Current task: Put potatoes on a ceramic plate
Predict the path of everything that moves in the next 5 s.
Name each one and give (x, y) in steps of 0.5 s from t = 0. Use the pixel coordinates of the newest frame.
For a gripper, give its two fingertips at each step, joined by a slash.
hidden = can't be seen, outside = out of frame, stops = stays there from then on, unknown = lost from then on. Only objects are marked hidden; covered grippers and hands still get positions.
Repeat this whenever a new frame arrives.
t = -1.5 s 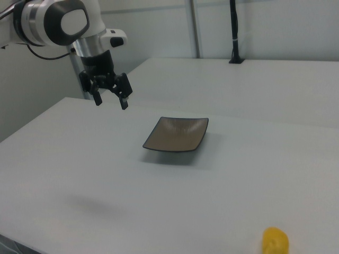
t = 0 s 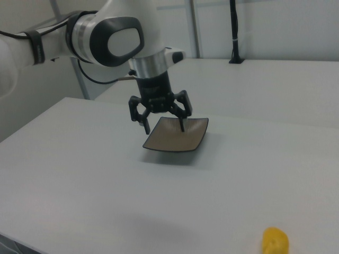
yellow potato: (275, 243) (275, 243) (275, 243) (275, 243) (275, 244) (273, 245) (263, 230) (242, 204) (201, 163) (159, 122) (162, 124)
gripper: (182, 130)/(150, 133) (224, 155)/(189, 157) (254, 187)/(218, 189) (277, 214)/(240, 216) (289, 235)/(253, 236) (292, 249)/(260, 251) (288, 250)/(263, 252) (259, 206)/(234, 208) (194, 147)/(171, 147) (169, 128)/(149, 127) (177, 122)/(160, 121)

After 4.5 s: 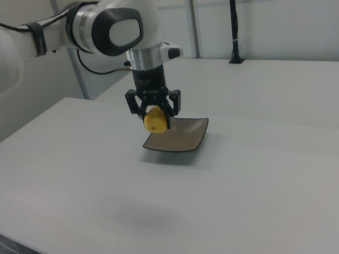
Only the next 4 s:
yellow potato: (156, 120) (162, 124) (169, 128) (174, 132) (176, 133) stops
gripper: (169, 128)/(149, 127) (177, 123)/(161, 121) (181, 131)/(166, 129) (185, 135)/(171, 133) (187, 134)/(167, 131) (184, 119)/(163, 117) (155, 101)/(133, 98) (121, 101)/(103, 94) (113, 106)/(94, 100)

